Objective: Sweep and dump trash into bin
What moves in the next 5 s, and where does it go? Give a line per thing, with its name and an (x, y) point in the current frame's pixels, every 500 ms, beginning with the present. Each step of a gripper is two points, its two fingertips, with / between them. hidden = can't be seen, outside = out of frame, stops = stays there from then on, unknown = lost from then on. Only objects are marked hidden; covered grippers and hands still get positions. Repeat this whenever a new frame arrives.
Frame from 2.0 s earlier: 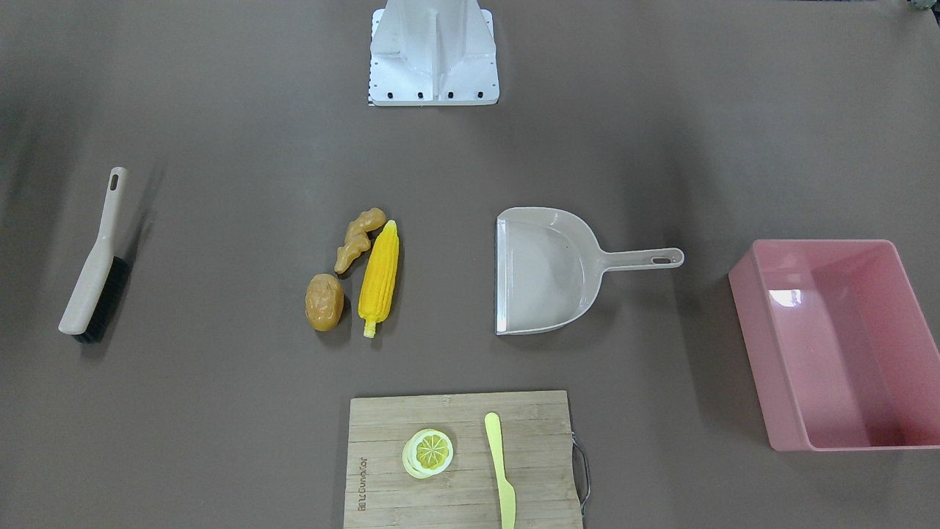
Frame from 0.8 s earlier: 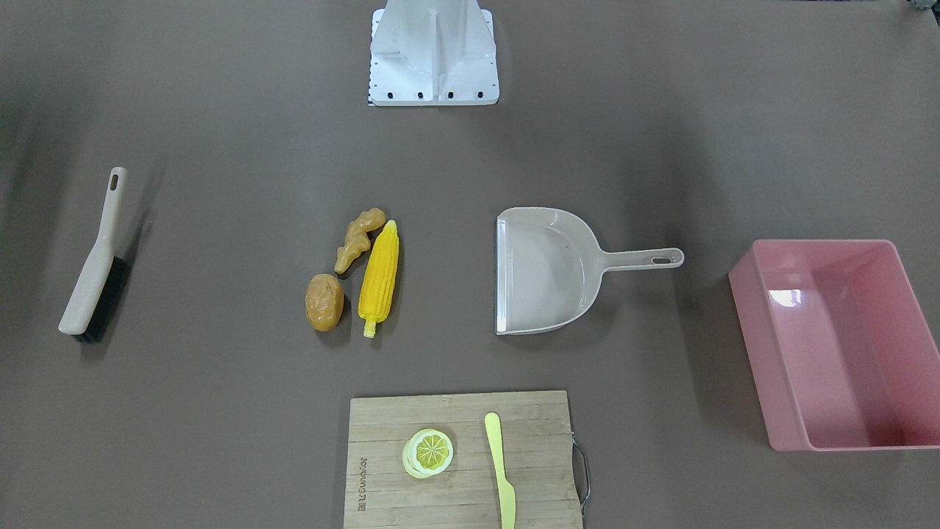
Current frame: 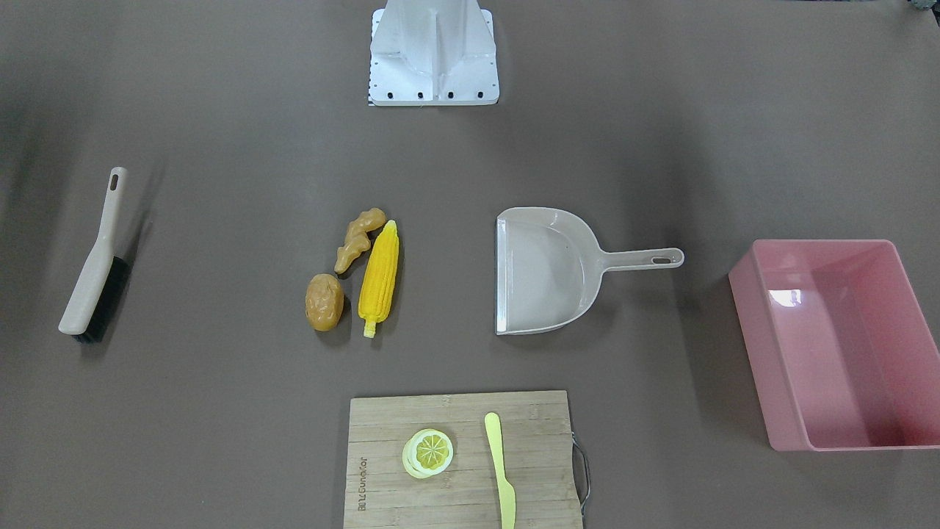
robot's left gripper: outside outside outside outside outside outside outside outside outside/(903, 235) (903, 278)/(837, 238) (786, 283)/(734, 240)

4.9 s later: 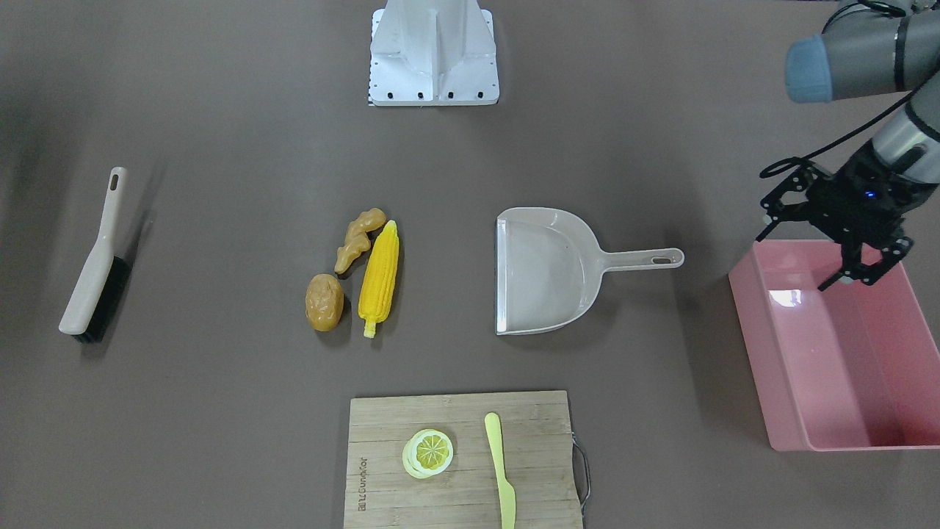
robot's left gripper: (819, 286)/(761, 241) (723, 271)/(677, 228) (699, 268)/(658, 221) (670, 261)/(638, 214) (671, 269)/(646, 222) (664, 278)/(643, 233) (643, 278)/(626, 235) (636, 285)/(620, 242) (633, 289)/(619, 250) (638, 283)/(629, 252) (651, 277)/(643, 244)

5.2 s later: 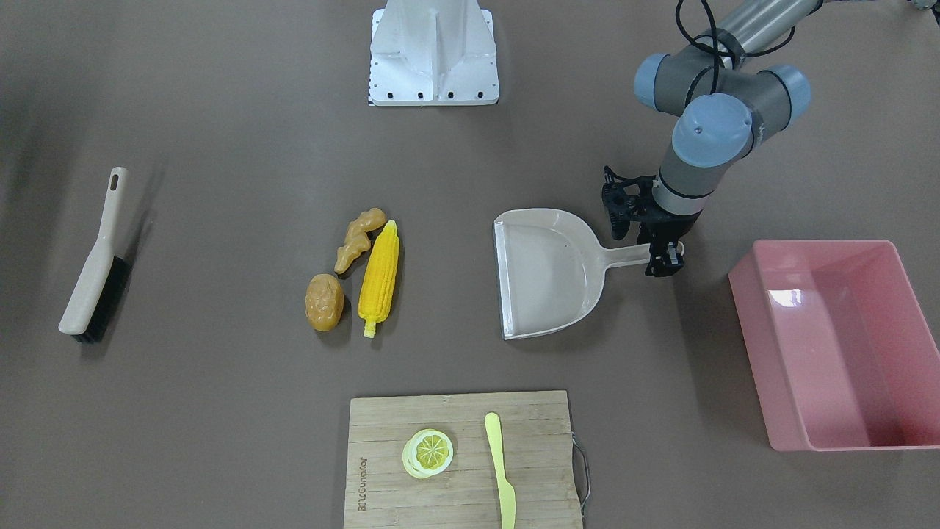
robot's left gripper: (652, 275)/(644, 244) (651, 276)/(644, 246) (657, 276)/(650, 251) (667, 275)/(662, 259) (666, 271)/(660, 255) stops
robot's right gripper: outside outside outside outside outside outside outside (54, 223)/outside (87, 216)/(31, 218) (109, 215)/(56, 215) (133, 212)/(83, 210)

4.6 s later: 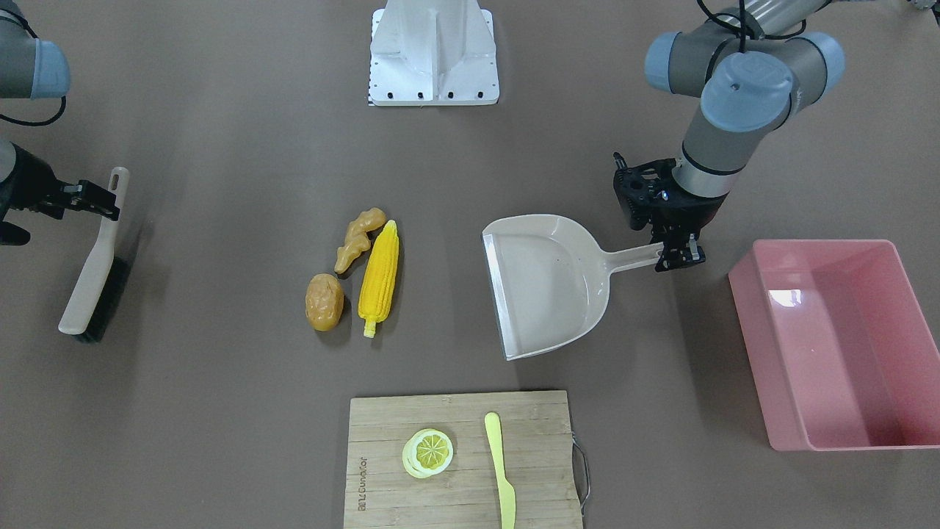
white dustpan: (558, 282) (559, 283) (558, 284) (546, 289) (526, 286) (501, 277) (482, 271) (469, 265) (461, 259) stops
white brush with black bristles: (97, 272) (97, 272) (97, 272) (102, 277) (114, 277) (142, 267) (179, 246) (205, 229) (220, 216) (236, 221) (253, 228)
robot's left gripper: (661, 270)/(655, 254) (661, 270)/(655, 254) (662, 271)/(655, 255) (655, 271)/(648, 255) (632, 269)/(625, 253) (597, 256)/(592, 241) (575, 250)/(571, 235) (567, 249)/(563, 234) (555, 244)/(552, 230) stops
robot's right gripper: (115, 215)/(63, 214) (137, 211)/(90, 208) (135, 208)/(118, 207) (134, 211)/(120, 210) (151, 214)/(137, 214) (175, 199)/(162, 198) (209, 175)/(195, 174) (232, 159)/(218, 158) (243, 149)/(229, 148) (251, 146)/(237, 145) (272, 144)/(258, 144)

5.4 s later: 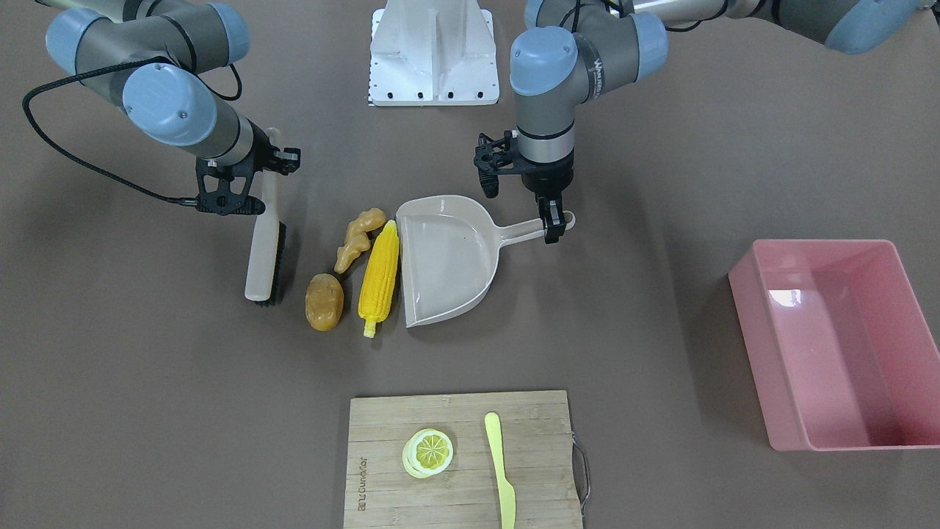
white brush with black bristles: (267, 234) (293, 231) (319, 228) (343, 226) (361, 226) (378, 226) (378, 230) (334, 242) (290, 254) (269, 269) (273, 274)
yellow corn cob: (379, 278) (382, 277) (385, 277) (392, 276) (409, 277) (425, 277) (436, 278) stops
ginger root: (358, 238) (361, 238) (363, 237) (367, 236) (376, 235) (384, 234) stops
brown potato: (325, 301) (331, 306) (338, 310) (342, 312) (343, 309) stops
robot's right gripper: (285, 169)/(271, 169) (302, 172)/(288, 172) (330, 175)/(315, 175) (350, 169)/(336, 170) (376, 161)/(362, 162) (401, 165)/(387, 166) (386, 167)/(371, 168) (328, 181)/(313, 182) (303, 181)/(288, 181) (270, 208)/(254, 209) (278, 215)/(262, 217)

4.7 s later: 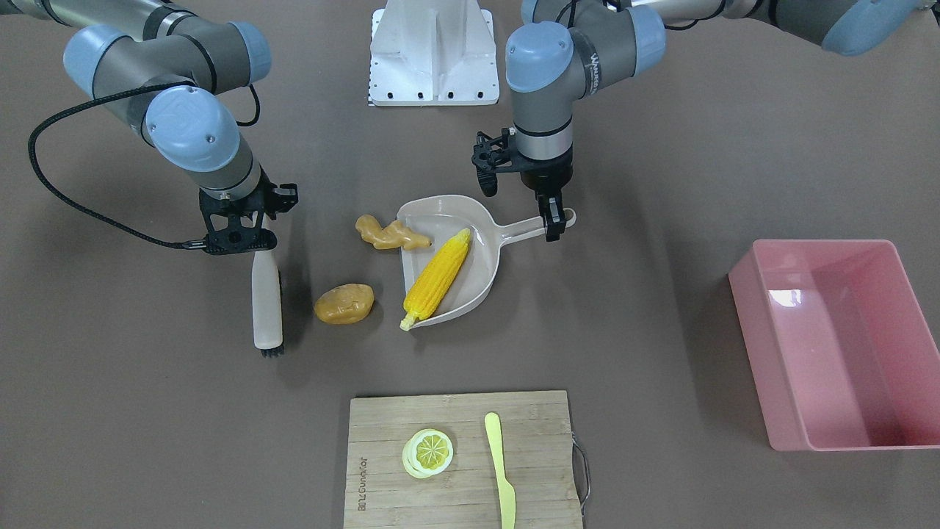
white brush with black bristles: (266, 278) (281, 270) (296, 263) (312, 256) (332, 251) (352, 246) (370, 240) (384, 232) (397, 225) (401, 222) (405, 220)
brown potato: (344, 304) (350, 303) (356, 301) (363, 300) (376, 288) (390, 277) (403, 265) (413, 253) (422, 242) (425, 239) (428, 236)
robot's right gripper: (272, 215)/(257, 216) (281, 214)/(265, 216) (292, 208)/(277, 210) (305, 200)/(291, 203) (328, 196)/(313, 199) (342, 196)/(328, 200) (361, 188)/(347, 191) (380, 178)/(366, 181) (388, 175)/(374, 177) (386, 177)/(372, 180) (409, 164)/(395, 165)

